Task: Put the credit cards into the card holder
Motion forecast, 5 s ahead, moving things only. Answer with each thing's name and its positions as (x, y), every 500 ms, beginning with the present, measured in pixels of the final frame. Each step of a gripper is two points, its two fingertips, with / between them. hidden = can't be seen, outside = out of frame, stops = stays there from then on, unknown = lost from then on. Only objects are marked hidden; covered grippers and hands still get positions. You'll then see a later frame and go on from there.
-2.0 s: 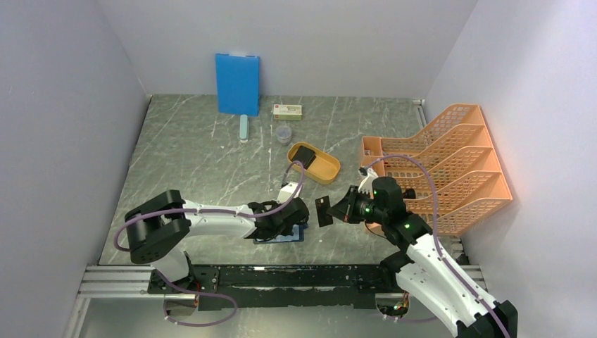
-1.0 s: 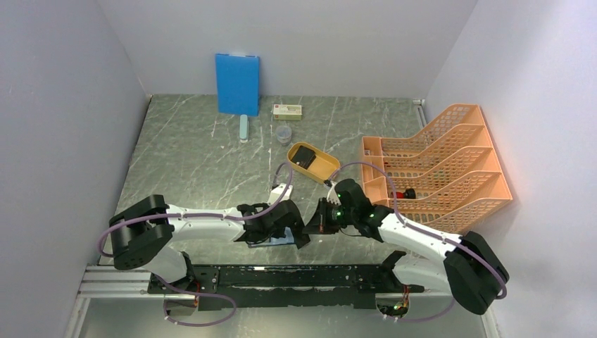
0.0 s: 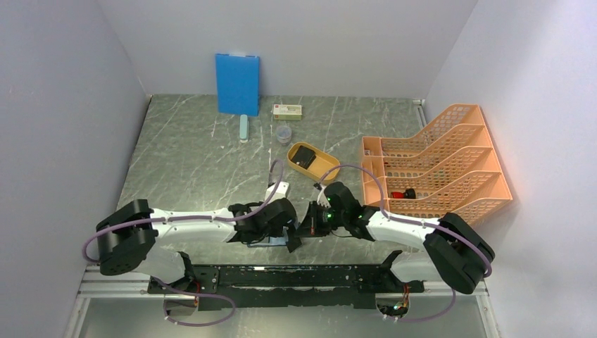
black credit card: (292, 237) (287, 237) (275, 237) (279, 233) (280, 231) (278, 231) (277, 231) (276, 229) stops
robot's left gripper: (277, 225)/(282, 226) (270, 222)/(279, 223) (260, 224)/(268, 226) (254, 227)/(255, 227) (244, 228)/(244, 228) (243, 231)/(243, 231) stops
robot's right gripper: (295, 235)/(295, 235) (289, 235)/(289, 235) (279, 235)/(279, 235) (284, 223)/(284, 223) (284, 228)/(284, 228) (282, 229)/(282, 229) (282, 229)/(282, 229) (280, 226)/(280, 226) (277, 227)/(277, 227) stops

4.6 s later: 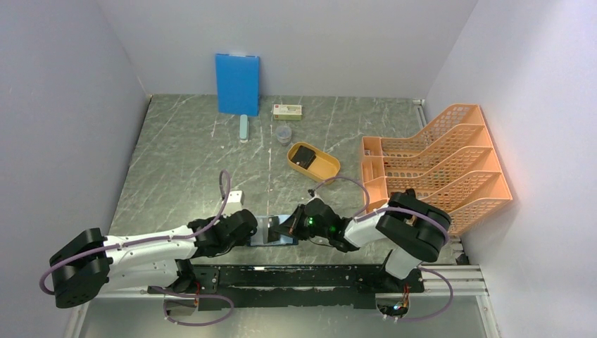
robot's left gripper: (246, 233)/(246, 233) (246, 233)/(246, 233) (247, 233)/(247, 233) (247, 233)/(247, 233) (247, 233)/(247, 233) (248, 234)/(248, 234) (250, 234)/(250, 234) (249, 234)/(249, 234) (240, 236)/(245, 236) (239, 222)/(250, 221) (238, 225)/(250, 224)
robot's right gripper: (276, 229)/(276, 229) (274, 230)/(274, 230) (277, 229)/(278, 229) (276, 228)/(276, 228) (271, 230)/(271, 230) (270, 230)/(277, 233) (265, 230)/(274, 232) (262, 230)/(272, 232) (260, 219)/(281, 218) (306, 160)/(321, 168) (301, 148)/(315, 158)

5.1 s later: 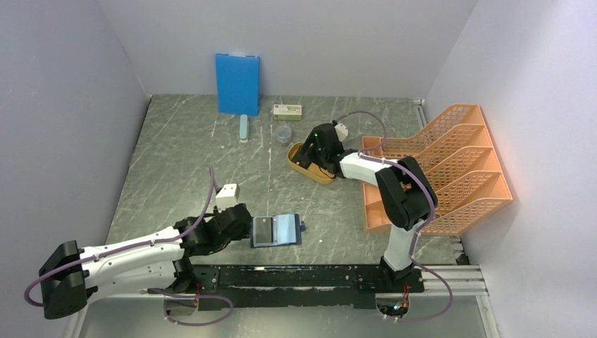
robot's right gripper: (300, 149)/(314, 158) (302, 155)/(313, 162) (308, 157)/(313, 161) (311, 161)/(319, 166) (304, 149)/(317, 158) (298, 153)/(315, 162) (295, 151)/(313, 160) (299, 153)/(314, 160) (300, 156)/(316, 164) (303, 158)/(316, 166) (308, 162)/(312, 165)

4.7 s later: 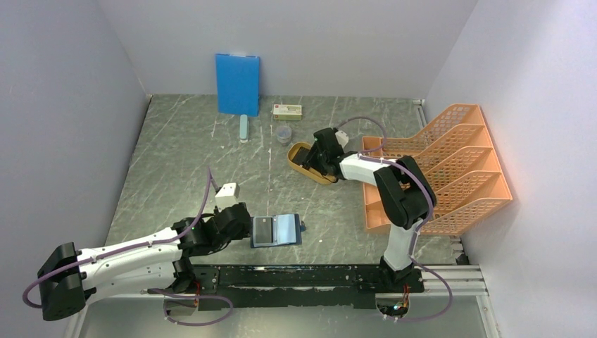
black credit card: (304, 156) (305, 157) (305, 158) (306, 158) (307, 157) (308, 154) (307, 154) (301, 169) (297, 187) (292, 190) (288, 195)
robot's left gripper: (241, 224)/(252, 224) (241, 225)/(251, 224) (241, 225)/(251, 225) (241, 225)/(251, 224) (241, 225)/(251, 224) (240, 225)/(250, 224) (234, 213)/(244, 212) (238, 205)/(249, 205) (260, 194)/(271, 201) (283, 195)/(292, 205) (291, 199)/(293, 202)
robot's right gripper: (305, 160)/(314, 166) (310, 163)/(312, 165) (312, 164)/(312, 164) (312, 159)/(312, 159) (311, 158)/(311, 158) (313, 156)/(314, 157) (314, 147)/(314, 147) (310, 176)/(310, 176) (308, 185)/(308, 185) (302, 190)/(302, 190) (298, 197)/(298, 197)

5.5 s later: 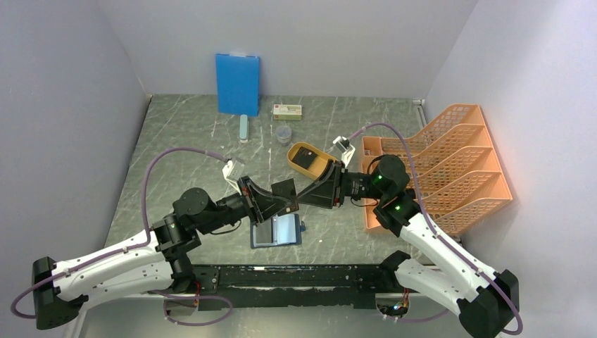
black credit card: (285, 196) (287, 199) (292, 195) (301, 202) (308, 219) (307, 225) (303, 230) (303, 236) stops
robot's left gripper: (291, 201)/(291, 201) (293, 203)/(293, 203) (290, 200)/(294, 207) (266, 211)/(279, 216) (275, 215)/(288, 220) (279, 220)/(288, 223) (280, 222)/(284, 223) (281, 222)/(281, 222) (281, 218)/(290, 221) (280, 224)/(292, 228) (285, 224)/(287, 224)
robot's right gripper: (297, 199)/(297, 196) (293, 200)/(293, 197) (293, 197)/(293, 197) (306, 207)/(306, 207) (311, 217)/(311, 217) (312, 223)/(312, 223) (306, 229)/(306, 229) (305, 233)/(305, 233) (308, 235)/(308, 235) stops

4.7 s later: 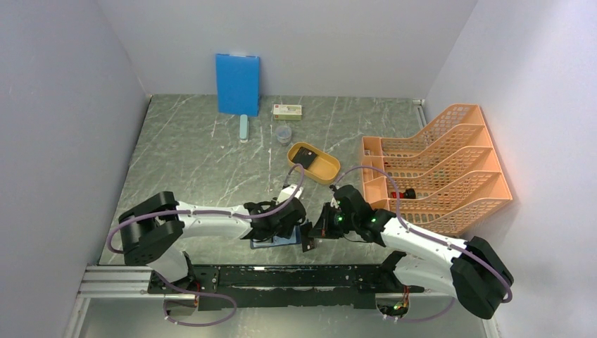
black credit card: (307, 237) (306, 237) (303, 238) (301, 239) (303, 236) (302, 237) (298, 237) (294, 237) (285, 236) (276, 234) (277, 227)
robot's left gripper: (280, 224)/(290, 228) (286, 224)/(286, 224) (286, 224)/(286, 224) (286, 224)/(286, 224) (286, 224)/(286, 224) (286, 224)/(286, 224) (286, 224)/(286, 224) (275, 225)/(279, 226) (268, 218)/(273, 219) (256, 222)/(261, 223) (253, 222)/(256, 222)
robot's right gripper: (310, 234)/(310, 234) (310, 235)/(310, 235) (305, 235)/(305, 235) (303, 236)/(304, 236) (306, 231)/(306, 231) (305, 234)/(305, 234) (301, 234)/(301, 234) (297, 234)/(297, 234) (287, 232)/(287, 232) (275, 234)/(275, 234) (283, 223)/(283, 223)

